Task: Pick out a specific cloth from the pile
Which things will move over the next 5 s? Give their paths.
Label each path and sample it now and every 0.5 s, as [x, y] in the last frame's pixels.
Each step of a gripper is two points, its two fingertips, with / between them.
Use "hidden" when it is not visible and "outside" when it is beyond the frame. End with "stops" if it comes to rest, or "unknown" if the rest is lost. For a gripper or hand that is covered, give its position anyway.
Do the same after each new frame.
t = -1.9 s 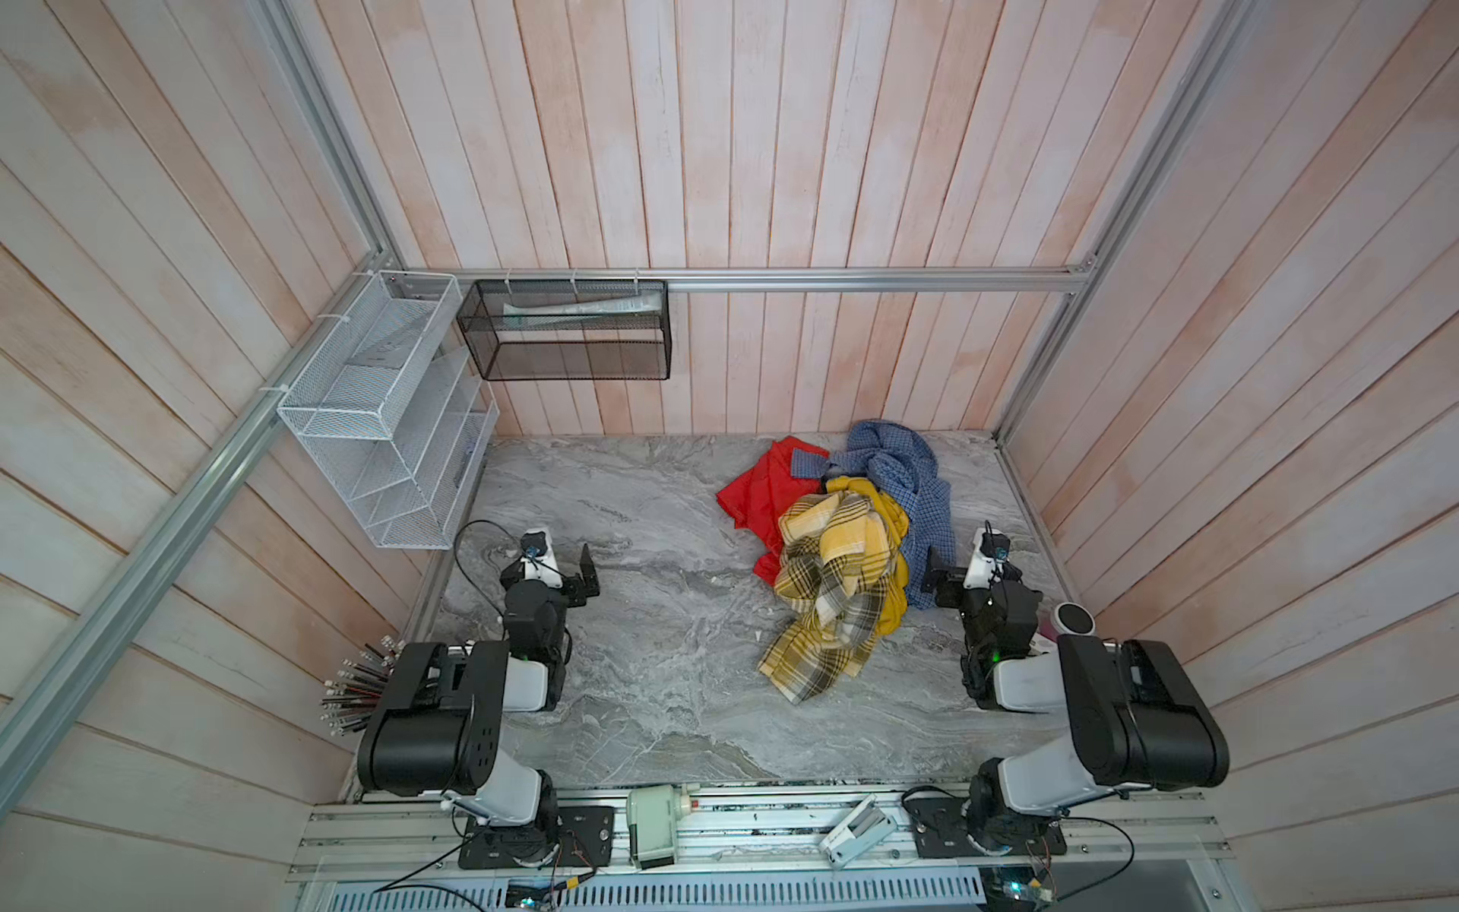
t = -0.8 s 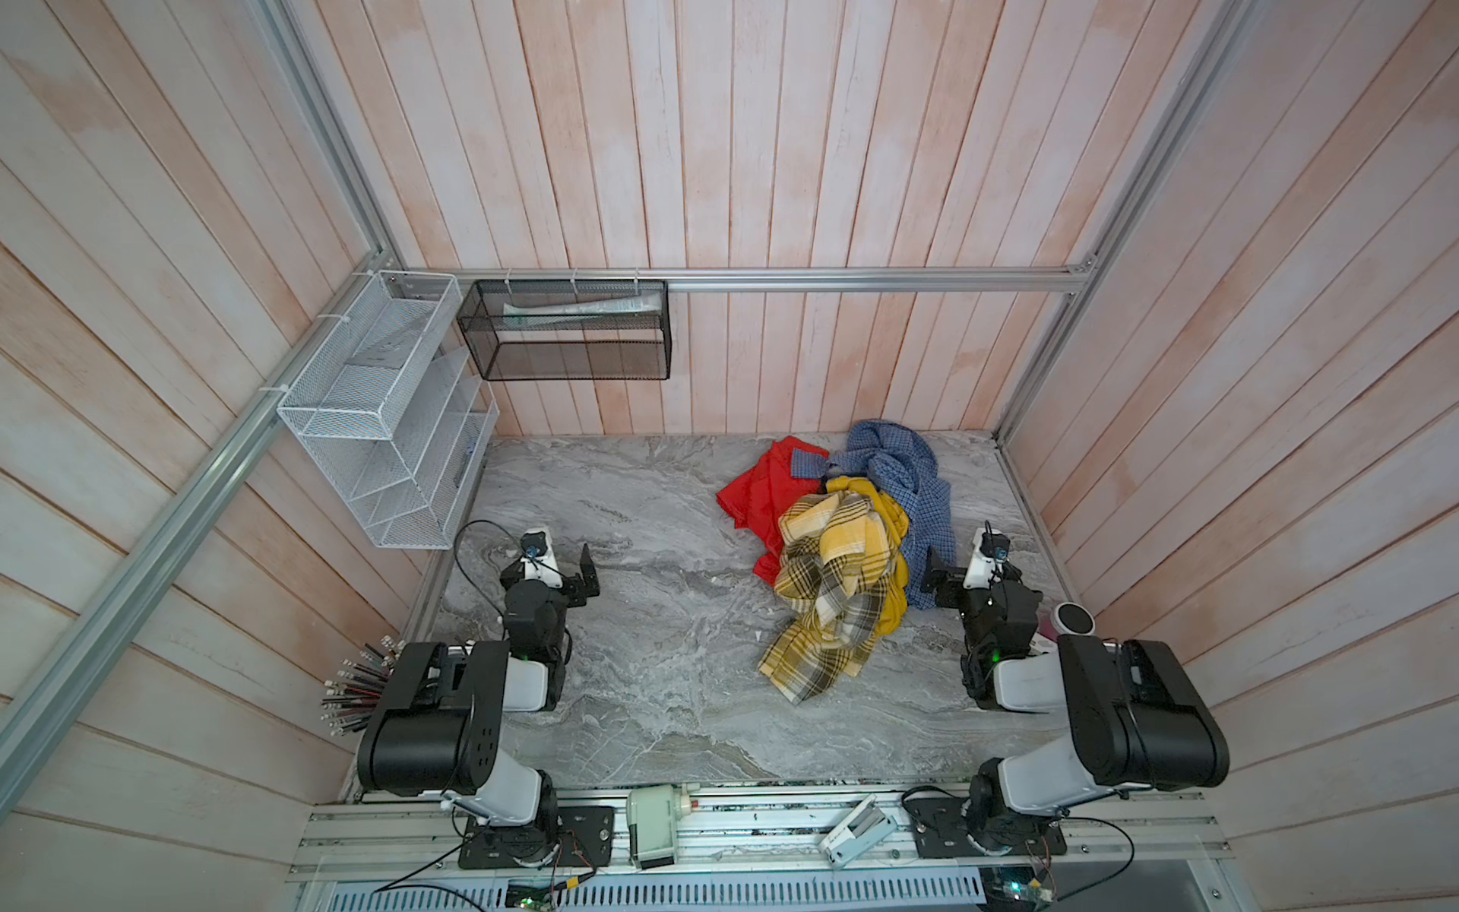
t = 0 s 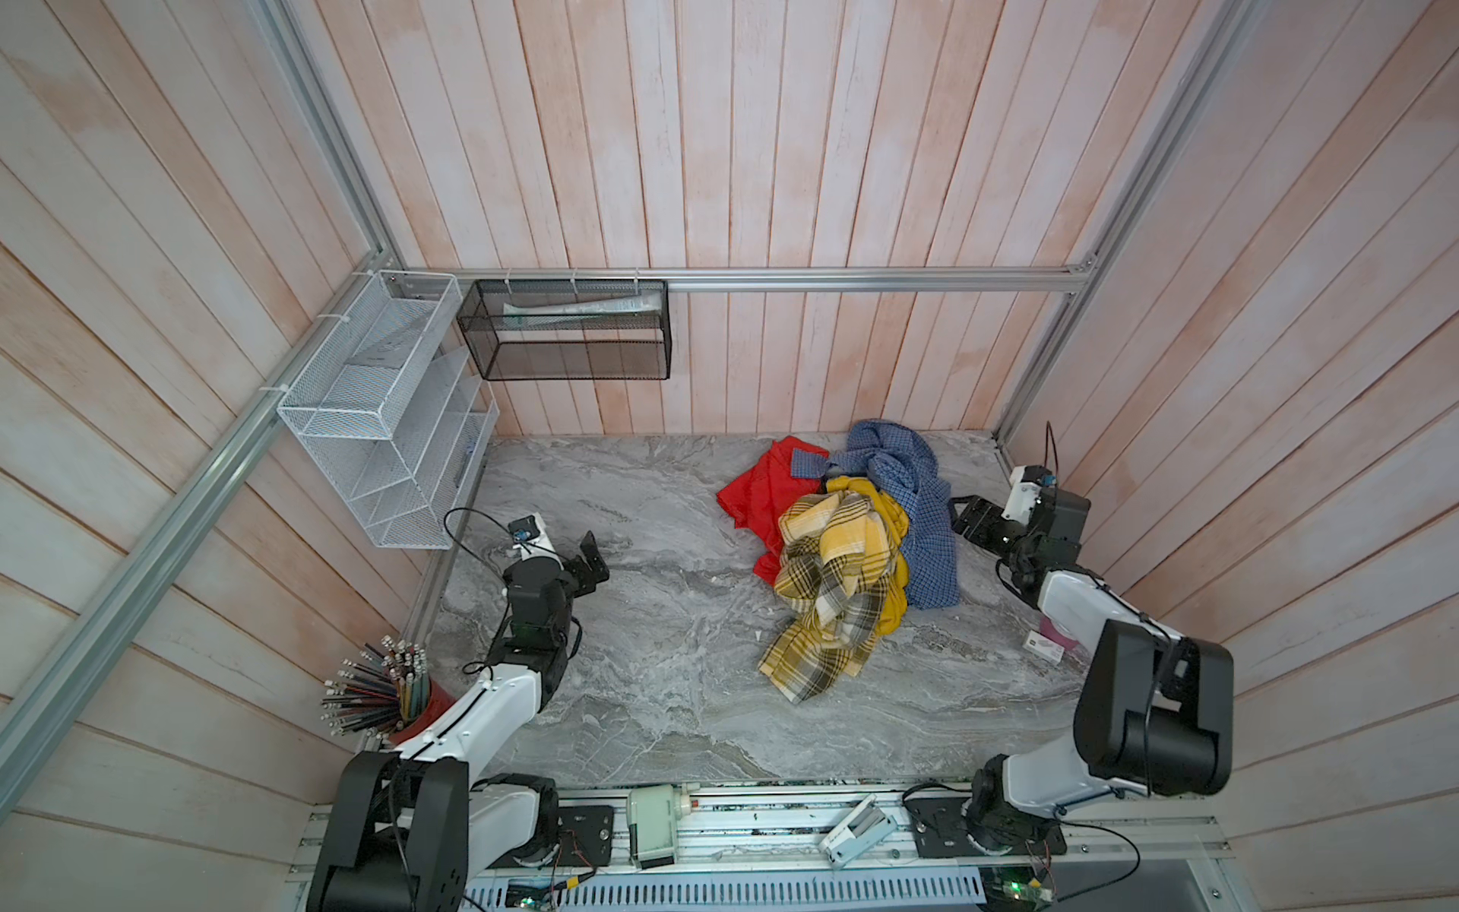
blue checkered cloth: [898, 497] [898, 497] [898, 497] [899, 498] [903, 502] [914, 486] [930, 464] [938, 501] [947, 535] [956, 543] [957, 543]
robot's right gripper: [949, 502]/[980, 518] [932, 512]/[957, 530] [931, 447]/[961, 463] [901, 443]/[929, 453] [902, 460]/[902, 460] [934, 398]/[934, 398] [960, 363]/[961, 363] [972, 402]/[973, 402] [934, 566]/[934, 567] [944, 560]/[968, 570] [977, 561]/[1022, 584]

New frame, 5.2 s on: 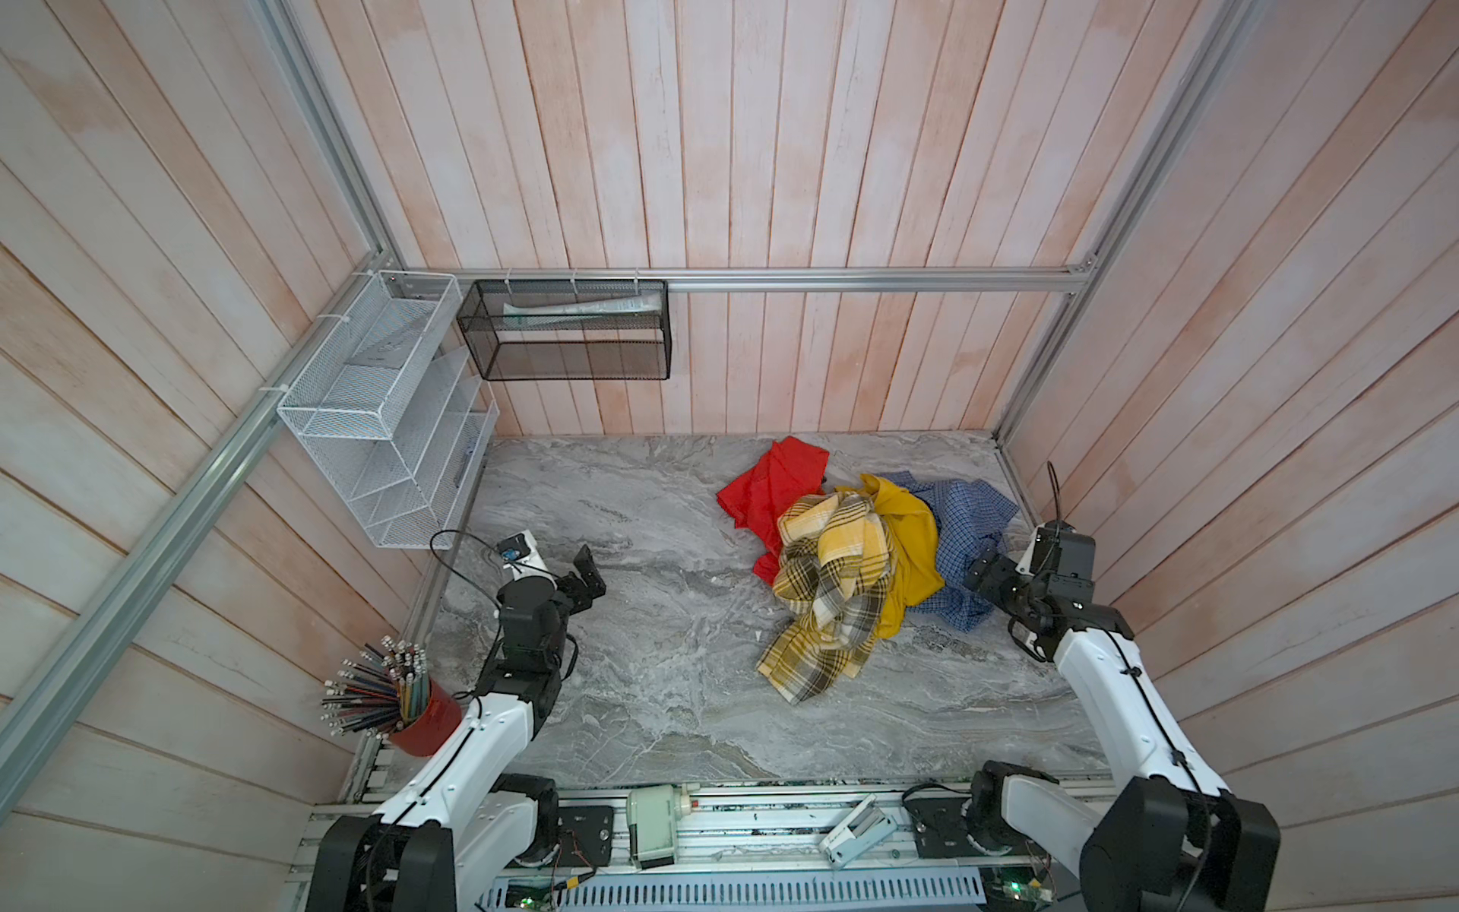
blue checkered cloth: [957, 543] [960, 543] [962, 543] [962, 543] [962, 538] [962, 535] [964, 521] [982, 466] [939, 337] [725, 303] [593, 429]
robot's left gripper: [533, 568]/[586, 549] [532, 572]/[584, 552] [531, 571]/[584, 551] [531, 570]/[584, 551] [529, 568]/[582, 549] [528, 570]/[581, 551] [525, 574]/[579, 554] [524, 578]/[578, 557] [522, 577]/[576, 556] [511, 590]/[562, 561] [484, 611]/[533, 572]
robot's right gripper: [971, 565]/[1015, 592] [946, 577]/[980, 614] [955, 575]/[976, 618] [974, 577]/[986, 622] [966, 581]/[976, 623] [969, 601]/[970, 601] [990, 535]/[990, 536] [1017, 422]/[1017, 422] [979, 272]/[980, 272] [749, 233]/[750, 233] [602, 360]/[602, 360]

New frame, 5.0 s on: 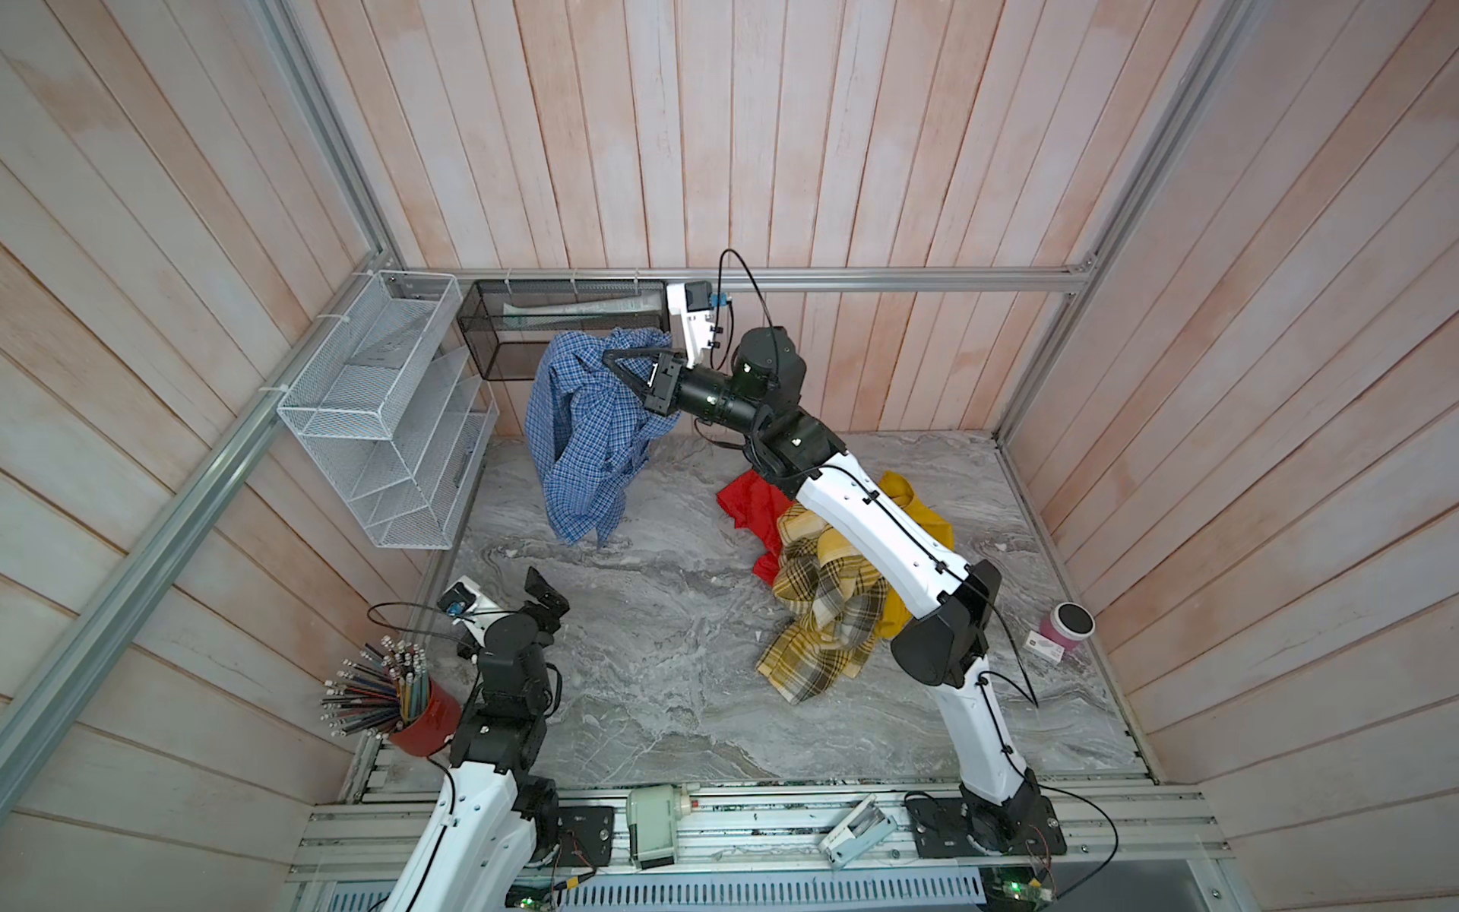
blue checkered cloth: [593, 429] [573, 518] [568, 565] [572, 565] [575, 565] [583, 560] [607, 554] [613, 554] [616, 554] [618, 554] [606, 524]
robot's left gripper: [484, 611]/[533, 572] [467, 629]/[514, 584] [464, 635]/[511, 589] [477, 631]/[525, 588] [489, 626]/[537, 586] [487, 622]/[535, 581] [518, 573]/[571, 547] [576, 543]/[626, 532] [609, 549]/[657, 545] [636, 554]/[644, 553] [604, 488]/[606, 487]
robot's right gripper: [602, 360]/[602, 360] [568, 473]/[569, 473] [600, 549]/[600, 549] [603, 558]/[603, 557] [599, 570]/[619, 563] [603, 539]/[640, 520] [698, 527]/[741, 499] [893, 502]/[951, 497] [952, 546]/[1009, 558] stops

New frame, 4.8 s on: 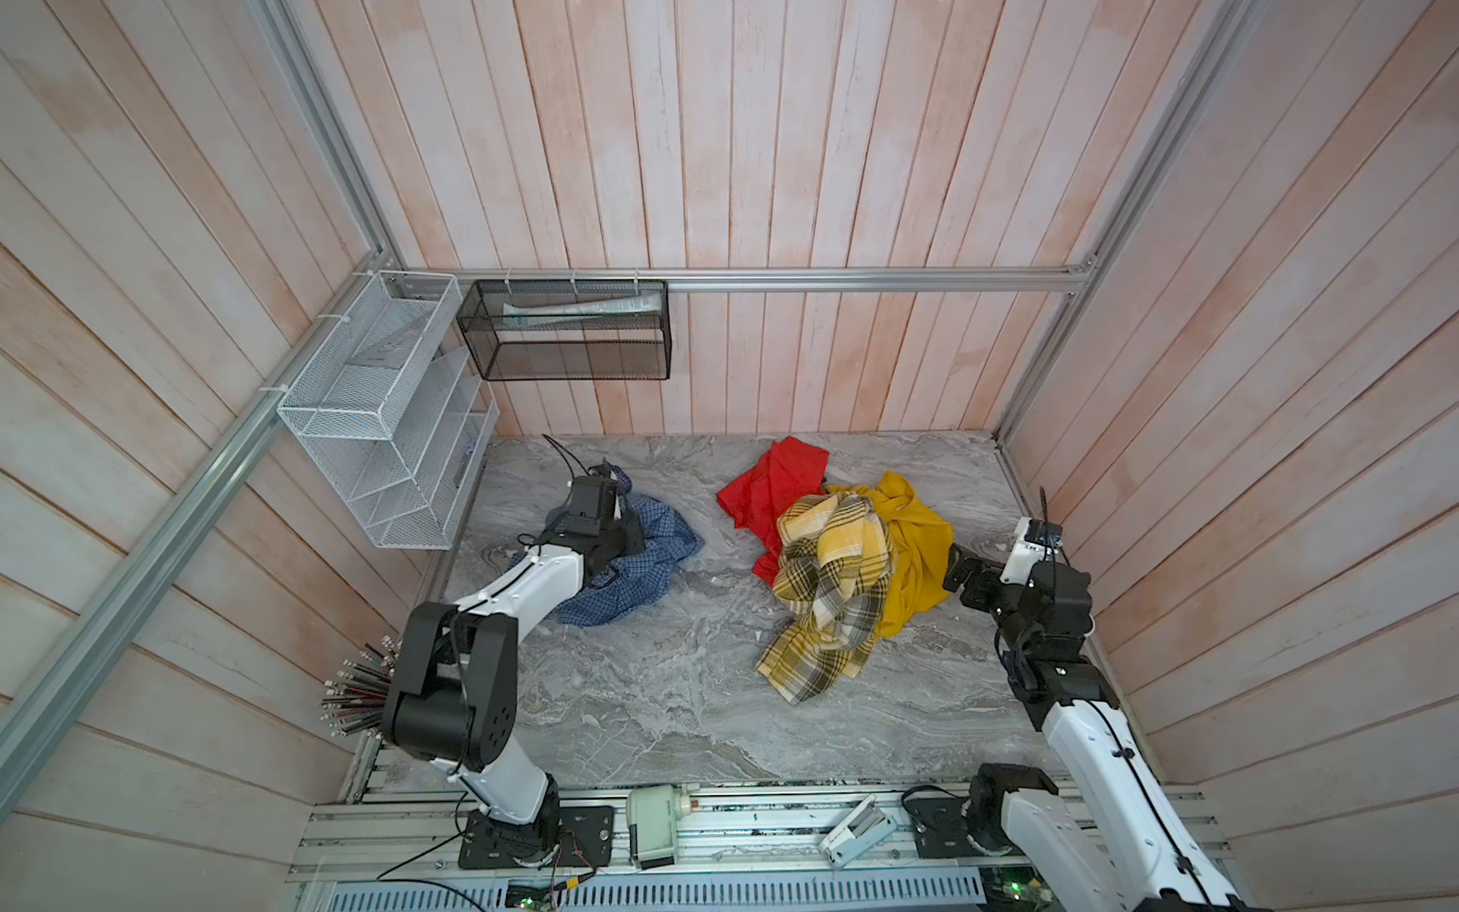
blue checkered cloth: [616, 554] [586, 464] [567, 520] [563, 546] stops
robot's left gripper: [627, 527]/[629, 527] [567, 428]/[569, 427] [560, 483]/[562, 482] [573, 524]/[575, 522] [583, 533]/[598, 520] [571, 533]/[612, 504] [559, 515]/[609, 492] [523, 550]/[581, 535] [511, 565]/[568, 552] [528, 553]/[584, 547] [535, 552]/[590, 549]
robot's right gripper: [954, 546]/[1009, 561] [953, 545]/[1007, 561] [952, 547]/[1005, 563] [950, 549]/[1003, 565] [949, 560]/[1002, 577] [955, 559]/[1009, 578] [962, 557]/[1020, 572] [941, 559]/[996, 566] [928, 549]/[981, 552] stops

